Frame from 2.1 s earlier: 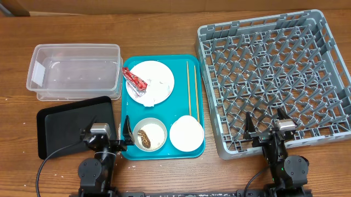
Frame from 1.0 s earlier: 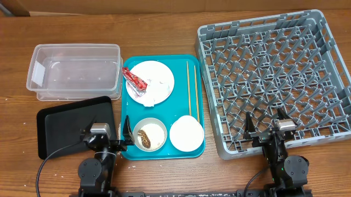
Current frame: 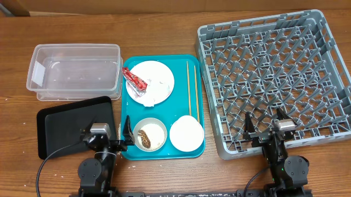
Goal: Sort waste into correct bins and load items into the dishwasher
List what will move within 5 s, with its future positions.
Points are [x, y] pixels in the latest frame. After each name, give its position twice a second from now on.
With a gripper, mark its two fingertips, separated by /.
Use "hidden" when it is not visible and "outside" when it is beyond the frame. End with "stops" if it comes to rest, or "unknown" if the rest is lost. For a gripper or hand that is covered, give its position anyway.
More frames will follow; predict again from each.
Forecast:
white cup: [187, 132] [187, 132] [187, 132] [187, 131] [187, 124] [186, 105] [173, 80] [172, 87] [172, 83] [173, 82] [198, 93]
left gripper: [95, 116]/[128, 115] [97, 113]/[129, 111] [125, 105]/[146, 109] [169, 102]/[174, 113] [188, 118]/[184, 125] [181, 99]/[177, 106] [163, 77]/[163, 82] [162, 78]/[160, 85] [163, 78]/[161, 84] [162, 73]/[160, 88] [156, 65]/[159, 90]
right gripper: [247, 112]/[278, 108] [250, 112]/[280, 103] [245, 110]/[257, 95] [233, 111]/[219, 90] [232, 112]/[218, 91] [230, 112]/[213, 91] [212, 106]/[197, 86] [179, 98]/[187, 78] [178, 99]/[189, 74] [178, 98]/[190, 72] [200, 105]/[209, 85]

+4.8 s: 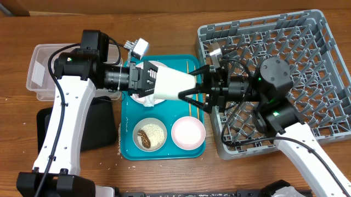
white cup: [174, 84] [233, 107] [233, 118] [230, 120] stops
grey bowl: [150, 134] [150, 134] [150, 134] [144, 137] [120, 114] [116, 114] [124, 121] [139, 130] [146, 134] stops
crumpled white napkin: [155, 92] [155, 92] [155, 92] [155, 92] [155, 92] [155, 92] [155, 92] [155, 92] hidden [141, 89] [94, 82]
brown food piece: [144, 138] [144, 138] [144, 138] [141, 141] [114, 119] hidden hidden [84, 126] [84, 126] [84, 126] hidden
white rice: [152, 136] [152, 136] [152, 136] [146, 139] [119, 119] [102, 119] [96, 124] [92, 127] stops
left gripper: [162, 67]/[158, 95] [147, 62]/[160, 81] [154, 72]/[165, 91] [154, 119]/[160, 126] [128, 104]/[128, 109] [122, 104]/[122, 108] [133, 112]/[136, 116] [152, 122]/[160, 123] [161, 110]/[176, 109] [147, 88]/[160, 87] [130, 79]/[140, 77]
right gripper: [178, 96]/[190, 73] [234, 118]/[237, 102] [225, 109]/[229, 85] [220, 101]/[217, 81] [219, 100]/[216, 82] [219, 100]/[216, 82] [219, 100]/[216, 82] [219, 100]/[215, 82] [219, 101]/[215, 83] stops

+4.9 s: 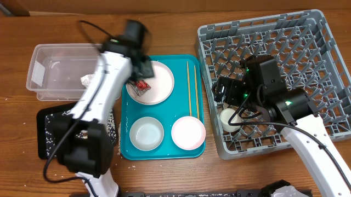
red foil wrapper: [138, 84] [112, 75] hidden hidden hidden hidden hidden hidden [84, 68] stops
left gripper: [135, 81]/[146, 78] [112, 72]/[118, 74] [92, 85]/[115, 71] [122, 62]/[126, 89] [123, 57]/[128, 85] [123, 57]/[128, 85] [118, 57]/[129, 76] [99, 72]/[128, 69] [95, 104]/[127, 103] [103, 114]/[134, 115] [104, 115]/[135, 116]

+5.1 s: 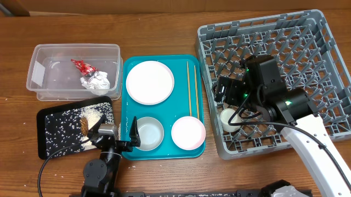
grey bowl: [146, 134] [146, 134] [146, 134] [146, 134] [144, 127] [182, 78] [227, 64] [271, 60] [276, 59] [275, 59] [269, 65]
right gripper: [217, 101]/[215, 85] [186, 116]/[177, 104] [155, 137]/[147, 125] [159, 131]/[152, 124] [158, 127]/[154, 121] [183, 79]/[180, 74] [229, 66]/[225, 61] [278, 63]/[274, 58] [283, 60]/[279, 57] [282, 60]/[277, 57] [275, 63]/[270, 61]

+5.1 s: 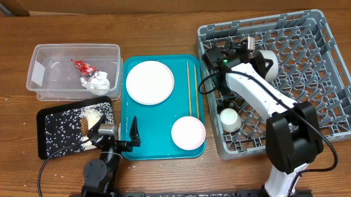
grey bowl: [267, 66] [261, 66] [261, 66] [261, 66] [261, 66] [261, 66] [261, 66] [261, 66] [261, 66] [261, 66] [249, 68]
pink bowl: [188, 133] [188, 133] [188, 133] [188, 134] [182, 126] [228, 53] [258, 43] [246, 42] [234, 45] [257, 42] [237, 56]
right gripper: [272, 63]/[267, 61] [250, 78]/[245, 65] [193, 112]/[179, 111] [195, 126]/[190, 125] [192, 121]/[188, 120] [224, 53]/[219, 49] [261, 44]/[258, 40] [254, 47]/[254, 42] [245, 53]/[246, 48] [268, 49]/[270, 44] [249, 63]/[251, 58]

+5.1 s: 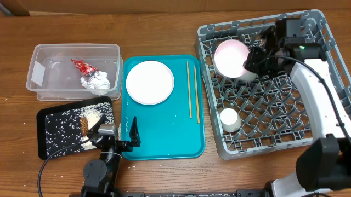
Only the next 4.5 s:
pink bowl: [233, 59] [288, 60] hidden [303, 59] [302, 61] [291, 64] [276, 67] stops
white plate: [150, 83] [150, 83] [150, 83] [150, 83] [150, 83] [150, 83] [150, 83] [150, 83] [150, 83] [165, 69]
right gripper: [245, 66]/[247, 61] [289, 67]/[290, 62] [314, 61]/[312, 56] [315, 61]/[312, 55] [311, 64]/[306, 55] [290, 67]/[283, 56] [258, 71]/[250, 59] [173, 86]/[172, 70] [169, 90]/[169, 83] [181, 79]/[181, 74]

